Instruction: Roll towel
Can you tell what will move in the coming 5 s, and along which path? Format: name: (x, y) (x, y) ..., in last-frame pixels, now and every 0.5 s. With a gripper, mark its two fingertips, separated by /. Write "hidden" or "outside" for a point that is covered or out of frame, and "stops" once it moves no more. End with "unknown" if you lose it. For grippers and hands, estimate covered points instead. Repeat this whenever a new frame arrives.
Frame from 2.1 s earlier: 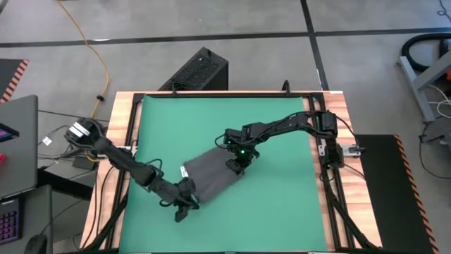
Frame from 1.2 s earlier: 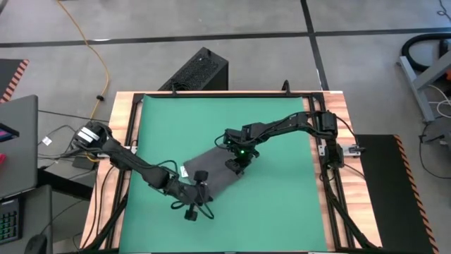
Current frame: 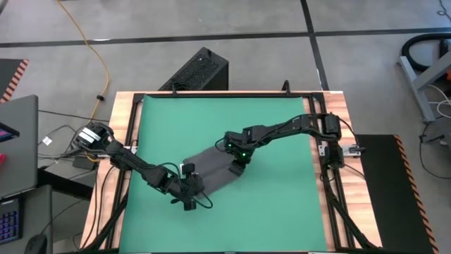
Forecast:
gray towel: (214, 171) (214, 169) (213, 172) (214, 170) (218, 163) (223, 156) (223, 156) (222, 156) (221, 157) (221, 158) (222, 162)
robot's left gripper: (201, 188)/(201, 188) (200, 188)/(200, 188) (196, 188)/(196, 189) (196, 184)/(196, 184) (198, 174)/(198, 174) (201, 167)/(201, 167) (204, 171)/(204, 171) (204, 171)/(204, 171) (204, 172)/(204, 172) (203, 172)/(203, 172) (206, 179)/(206, 179)
robot's right gripper: (235, 171)/(237, 168) (238, 161)/(238, 156) (219, 161)/(218, 158) (226, 156)/(226, 154) (239, 161)/(239, 160) (241, 147)/(241, 146) (243, 170)/(238, 160) (241, 174)/(236, 162) (244, 167)/(238, 156) (243, 164)/(241, 158) (244, 169)/(244, 167)

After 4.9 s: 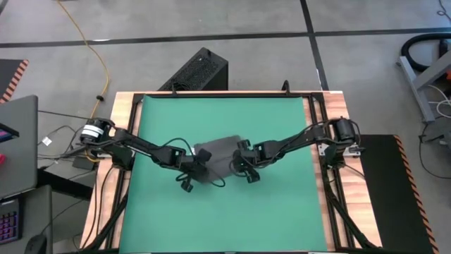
gray towel: (221, 159) (226, 166) (226, 166) (228, 167) (229, 171) (232, 169) (232, 165) (232, 165) (232, 163) (233, 158) (234, 154)
robot's left gripper: (204, 176)/(204, 176) (215, 176)/(215, 176) (214, 177)/(214, 177) (210, 174)/(210, 174) (207, 182)/(207, 182) (204, 185)/(204, 185) (210, 187)/(210, 187) (215, 187)/(215, 187) (220, 177)/(220, 177) (221, 165)/(221, 165) (215, 159)/(215, 159)
robot's right gripper: (243, 165)/(242, 163) (249, 175)/(249, 173) (249, 176)/(249, 174) (250, 177)/(249, 176) (252, 177)/(252, 175) (251, 171)/(251, 169) (251, 166)/(252, 165) stops

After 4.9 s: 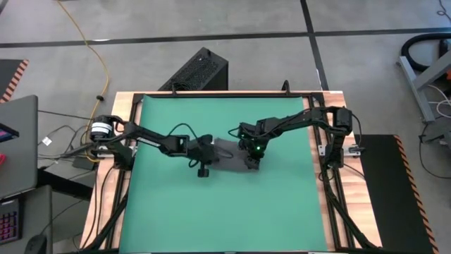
gray towel: (234, 155) (232, 150) (231, 151) (231, 151) (231, 151) (231, 151) (231, 151) (231, 151) (231, 153) (232, 158) (233, 165)
robot's right gripper: (250, 166)/(251, 164) (251, 155)/(252, 150) (241, 150)/(242, 146) (247, 159)/(247, 158) (249, 156)/(249, 154) (257, 165)/(254, 160) (253, 168)/(247, 157) (252, 160)/(251, 151) (253, 161)/(253, 160) (256, 166)/(256, 165) (259, 174)/(258, 173)

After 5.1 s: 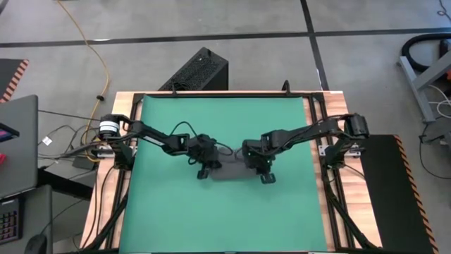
gray towel: (233, 167) (234, 167) (231, 164) (228, 163) (225, 162) (222, 160) (221, 159) (221, 159) (223, 158) stops
robot's left gripper: (217, 168)/(217, 168) (216, 178)/(216, 178) (216, 181)/(216, 181) (214, 183)/(214, 183) (214, 182)/(214, 182) (209, 159)/(209, 159) (218, 167)/(218, 167) (215, 167)/(215, 167) (212, 167)/(212, 167) (212, 171)/(212, 171) (211, 172)/(211, 172)
robot's right gripper: (259, 174)/(258, 173) (256, 162)/(256, 161) (251, 152)/(252, 151) (240, 144)/(241, 144) (238, 148)/(239, 148) (238, 148)/(239, 148) (238, 149)/(239, 149) (238, 150)/(238, 149) (237, 139)/(240, 136) (238, 130)/(240, 127) (230, 141)/(230, 140)

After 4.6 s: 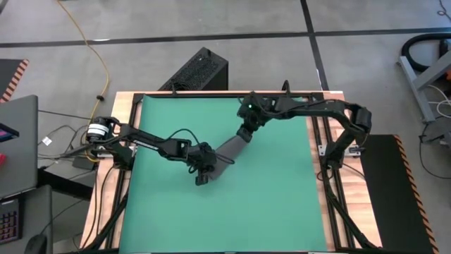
robot's left gripper: (212, 171)/(212, 171) (210, 172)/(210, 172) (209, 171)/(209, 171) (211, 171)/(211, 171) (215, 169)/(215, 169) (215, 152)/(215, 152) (214, 167)/(214, 167) (208, 167)/(208, 167) (207, 172)/(207, 172) (207, 165)/(207, 165) (206, 150)/(206, 150)
robot's right gripper: (236, 132)/(238, 130) (230, 143)/(231, 142) (230, 147)/(230, 147) (237, 145)/(237, 144) (242, 145)/(242, 144) (242, 144)/(242, 143) (241, 144)/(242, 143) (241, 145)/(241, 144) (232, 141)/(232, 141) (237, 135)/(237, 135) (235, 132)/(235, 132)

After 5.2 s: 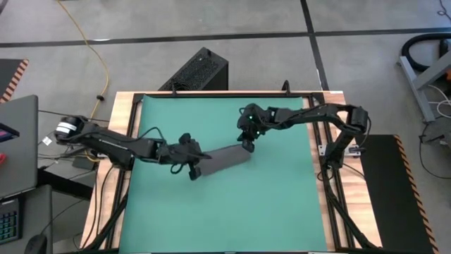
robot's left gripper: (208, 155)/(208, 155) (202, 158)/(202, 158) (197, 155)/(197, 155) (200, 153)/(200, 153) (203, 157)/(203, 157) (210, 161)/(210, 161) (212, 163)/(212, 163) (213, 166)/(213, 166) (208, 158)/(208, 158) (167, 129)/(167, 129) (168, 143)/(168, 143)
robot's right gripper: (236, 138)/(236, 137) (240, 144)/(240, 144) (242, 154)/(242, 154) (241, 139)/(241, 138) (228, 155)/(229, 155) (228, 161)/(228, 160) (228, 164)/(228, 163) (228, 163)/(229, 162) (235, 150)/(235, 149) (285, 134)/(285, 132) (301, 133)/(301, 132)

